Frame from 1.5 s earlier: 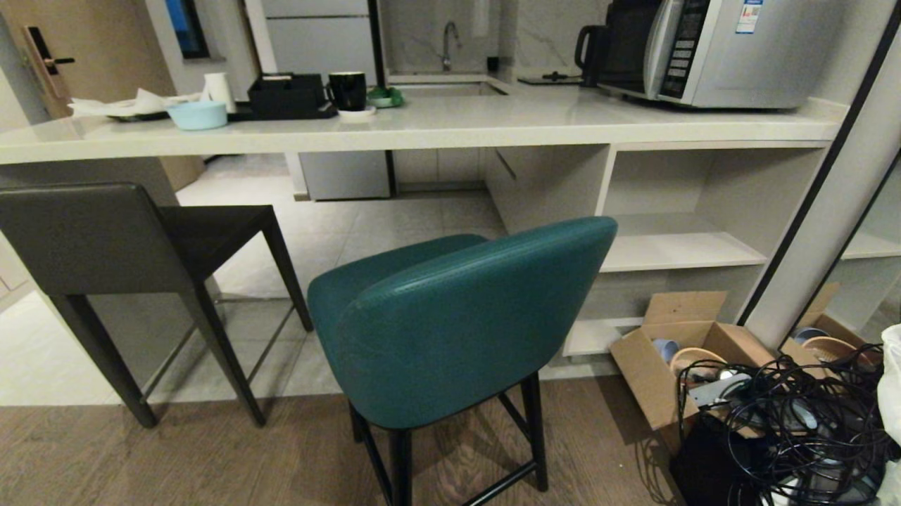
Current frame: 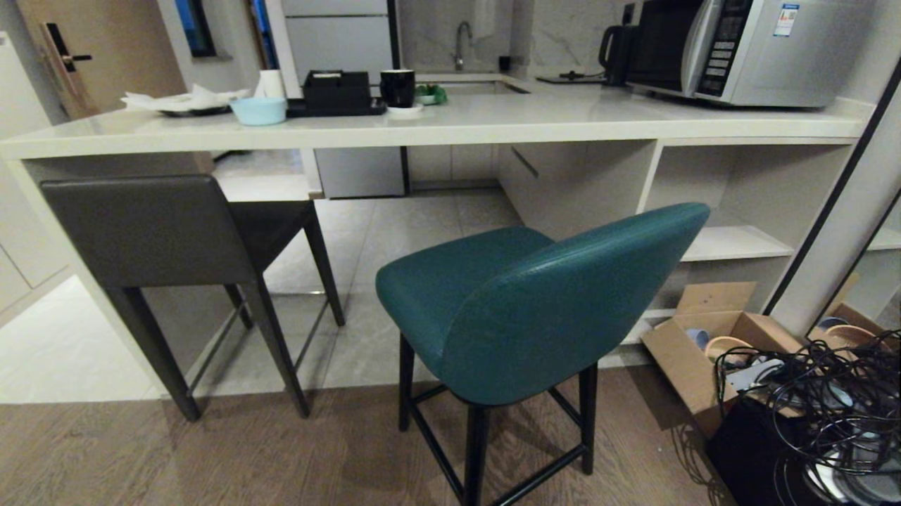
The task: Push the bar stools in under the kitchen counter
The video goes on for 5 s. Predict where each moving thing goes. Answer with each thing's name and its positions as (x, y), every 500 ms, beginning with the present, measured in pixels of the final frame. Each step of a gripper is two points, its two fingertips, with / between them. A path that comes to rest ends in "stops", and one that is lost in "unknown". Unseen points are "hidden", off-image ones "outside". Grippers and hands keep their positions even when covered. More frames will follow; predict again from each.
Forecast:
dark grey bar stool: (194, 270) (226, 269) (258, 267) (293, 266) (333, 265) (376, 264) (413, 265) (416, 272) (414, 294) (410, 325) (404, 361)

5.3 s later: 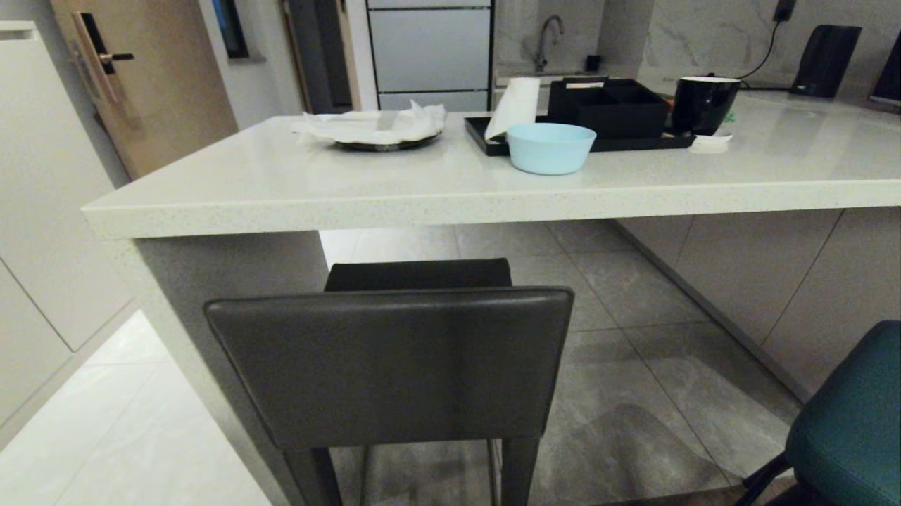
robot's left gripper: outside outside outside outside outside outside (153, 450)/outside (75, 258)/(63, 328) outside (74, 332)/(108, 413) (139, 372)/(149, 447)
robot's right gripper: outside outside outside outside outside outside outside/(832, 426) (775, 476)/(785, 404) (766, 482)/(780, 418) (761, 486)/(777, 426) (755, 480)/(758, 412)

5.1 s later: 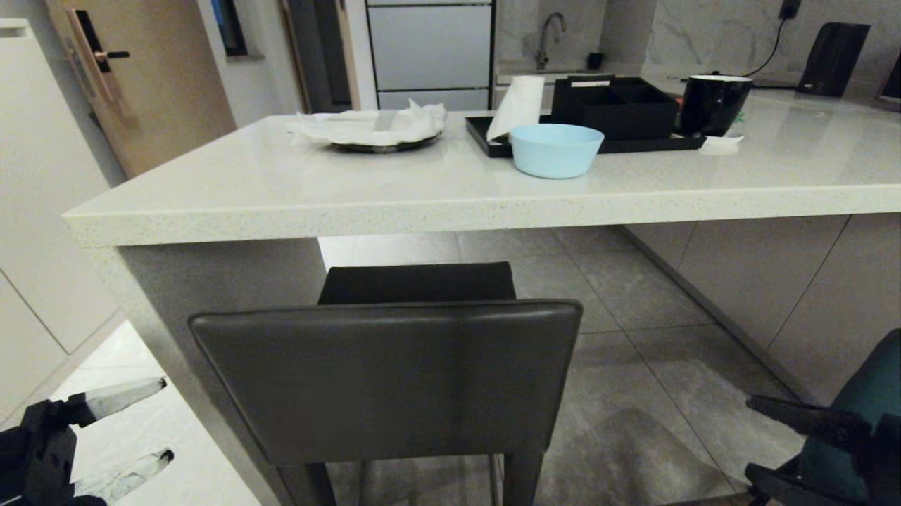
robot's left gripper: (164, 370)/(167, 443) (199, 357)/(201, 419) (215, 354)/(216, 405) (261, 358)/(264, 407) (277, 362)/(281, 411) (282, 374)/(283, 428) (277, 372)/(279, 428) (276, 375)/(277, 435) (274, 382)/(274, 445) (269, 376)/(275, 434) (257, 368)/(270, 420)
robot's right gripper: (746, 458)/(746, 389) (642, 423)/(654, 361) (561, 398)/(579, 339) (517, 408)/(540, 348) (506, 410)/(531, 351) (500, 411)/(526, 352) (500, 411)/(528, 353) (503, 419)/(530, 359) (509, 425)/(536, 363) (514, 412)/(544, 353) (533, 431)/(562, 366)

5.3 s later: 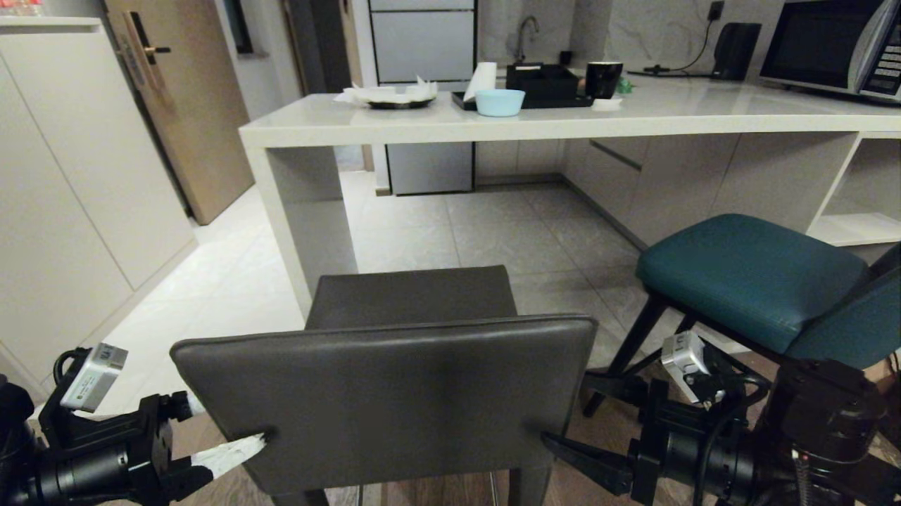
dark grey bar stool: (396, 416) (396, 416) (398, 402) (405, 379) (408, 373) (407, 374) (413, 369) (419, 364) (424, 359) stops
robot's left gripper: (250, 377)/(264, 429) (248, 373)/(261, 430) (247, 373)/(261, 430) (248, 373)/(261, 430) (245, 346)/(266, 391) (268, 334)/(289, 375) (293, 323)/(314, 369) (308, 327)/(329, 379) (333, 324)/(358, 378) (351, 323)/(380, 377) (348, 319)/(382, 369)
robot's right gripper: (541, 431)/(572, 367) (547, 433)/(579, 370) (548, 435)/(580, 371) (548, 434)/(579, 370) (549, 418)/(585, 361) (549, 376)/(590, 335) (546, 330)/(592, 304) (541, 309)/(588, 288) (544, 292)/(591, 275) (544, 282)/(592, 268) (552, 277)/(600, 265)

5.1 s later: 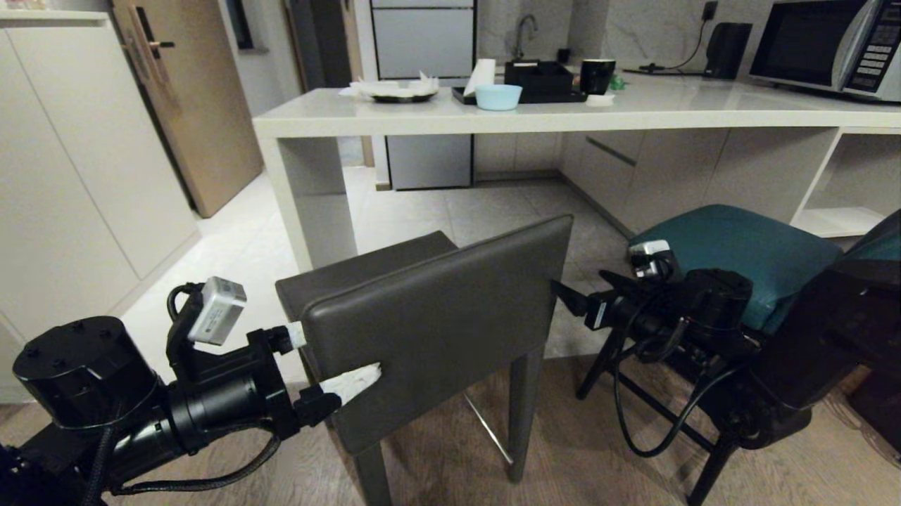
robot's left gripper: (343, 314)/(380, 362) (256, 261)/(312, 276) (159, 217)/(219, 234) outside/(68, 295) outside outside outside outside outside outside outside
robot's right gripper: (555, 277)/(603, 266) (593, 268)/(648, 259) (693, 248)/(755, 237) (890, 296)/outside outside outside outside outside outside outside outside

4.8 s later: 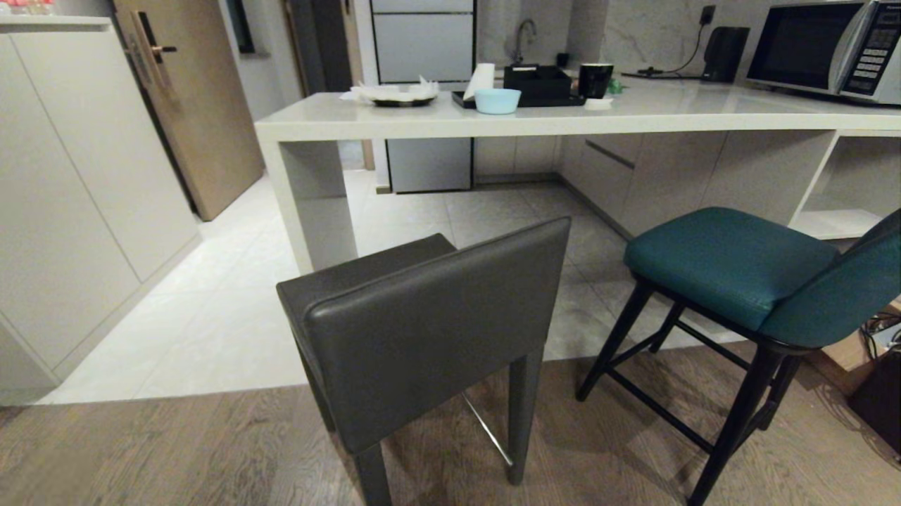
dark grey bar stool: (425, 353) (425, 353) (422, 364) (422, 364) (376, 367) (313, 368) (250, 368) (195, 368) (154, 365) (126, 360) (106, 357)

